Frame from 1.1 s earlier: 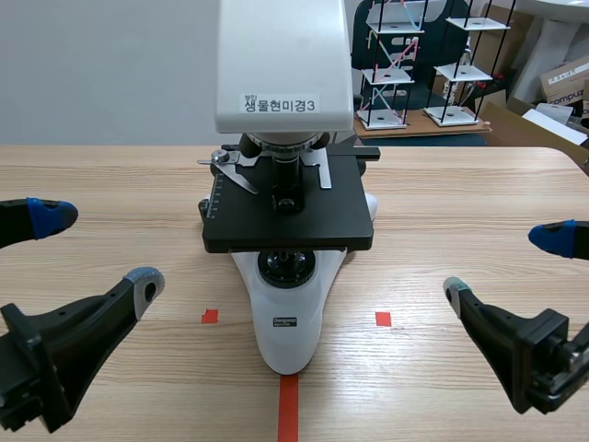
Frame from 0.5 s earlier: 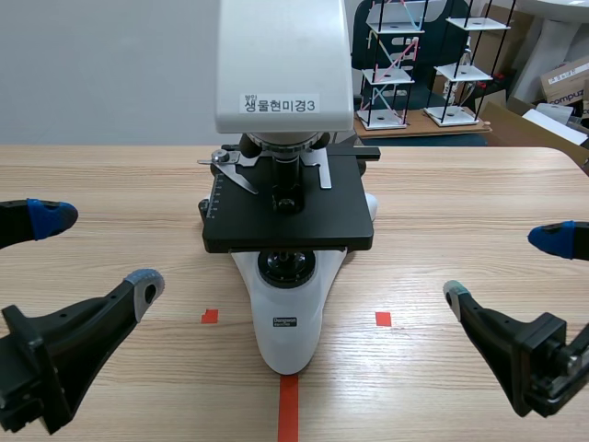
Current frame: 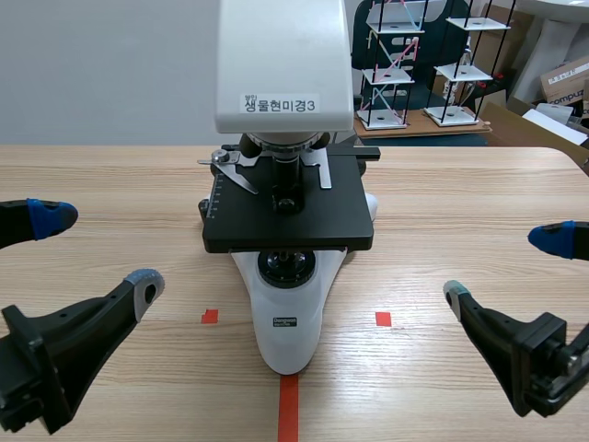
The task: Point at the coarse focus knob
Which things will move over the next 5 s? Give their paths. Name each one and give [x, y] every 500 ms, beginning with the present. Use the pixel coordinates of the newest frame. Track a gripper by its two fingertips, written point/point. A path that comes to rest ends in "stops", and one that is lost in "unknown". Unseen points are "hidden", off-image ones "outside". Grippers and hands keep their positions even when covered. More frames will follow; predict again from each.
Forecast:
robot's right gripper: [466, 286]/[546, 235] [507, 214]/[507, 213] [517, 58]/[517, 57] [472, 16]/[472, 16] [412, 98]/[412, 98] [394, 64]/[394, 64] [391, 66]/[391, 66] [391, 66]/[391, 66] [391, 67]/[391, 66] [390, 78]/[390, 78] [390, 78]/[390, 78]

